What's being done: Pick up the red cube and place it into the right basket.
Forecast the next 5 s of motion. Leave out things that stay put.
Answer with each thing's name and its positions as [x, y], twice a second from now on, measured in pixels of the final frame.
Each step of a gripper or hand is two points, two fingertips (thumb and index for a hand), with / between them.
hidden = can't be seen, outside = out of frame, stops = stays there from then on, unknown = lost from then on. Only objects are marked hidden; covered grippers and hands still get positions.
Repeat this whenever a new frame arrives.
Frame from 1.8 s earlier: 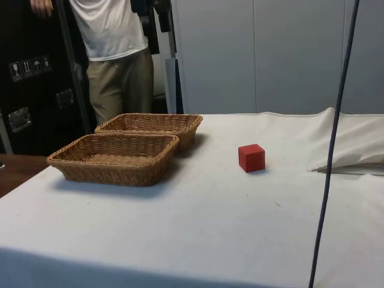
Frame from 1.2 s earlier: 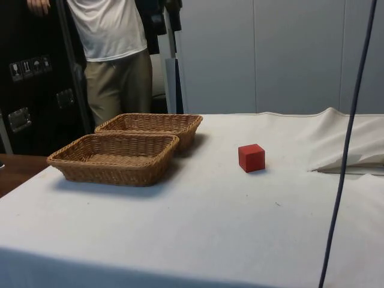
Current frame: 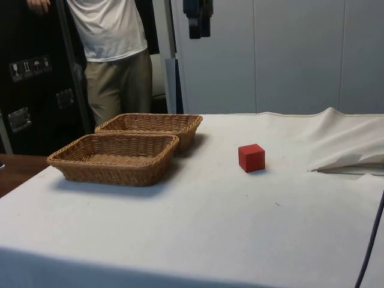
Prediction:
black robot gripper: [195, 37]/[205, 35] [212, 51]/[218, 49] [226, 67]/[228, 63] [235, 82]/[232, 78] [243, 98]/[237, 91] [252, 113]/[243, 105] [259, 128]/[248, 118] [260, 142]/[249, 130] [261, 152]/[250, 138] [259, 161]/[249, 146] [256, 164]/[247, 151]
human hand: [50, 5]/[47, 12] [49, 5]/[46, 12] [51, 4]/[48, 11] [54, 3]/[51, 9] [56, 3]/[53, 10] [56, 4]/[54, 11] [57, 5]/[55, 13] stops

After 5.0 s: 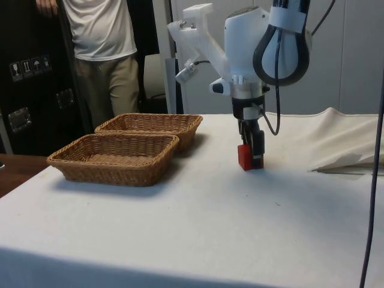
red cube: [250, 157] [250, 155] [245, 139] [241, 123] [235, 102] [231, 83] [229, 76] [219, 79] [207, 82] [194, 85] [180, 87]
black robot gripper: [256, 164]/[247, 151] [255, 163]/[247, 153] [251, 148]/[243, 138] [246, 131]/[238, 123] [240, 110]/[232, 104] [235, 90]/[229, 85] [233, 84]/[227, 79] [222, 86]/[217, 81] [209, 89]/[205, 85] [196, 93]/[193, 88] [181, 94]/[179, 89]

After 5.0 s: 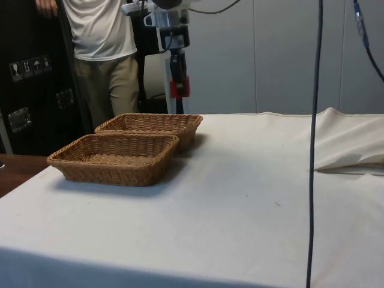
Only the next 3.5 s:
red cube: [180, 87] [171, 100] [161, 112] [155, 121] [154, 127] [151, 131] stops
black robot gripper: [181, 94]/[179, 89] [170, 107]/[171, 102] [160, 120]/[162, 115] [154, 128]/[157, 123] [152, 133]/[156, 128] [150, 133]/[160, 123] [143, 124]/[154, 115] [136, 115]/[147, 108]

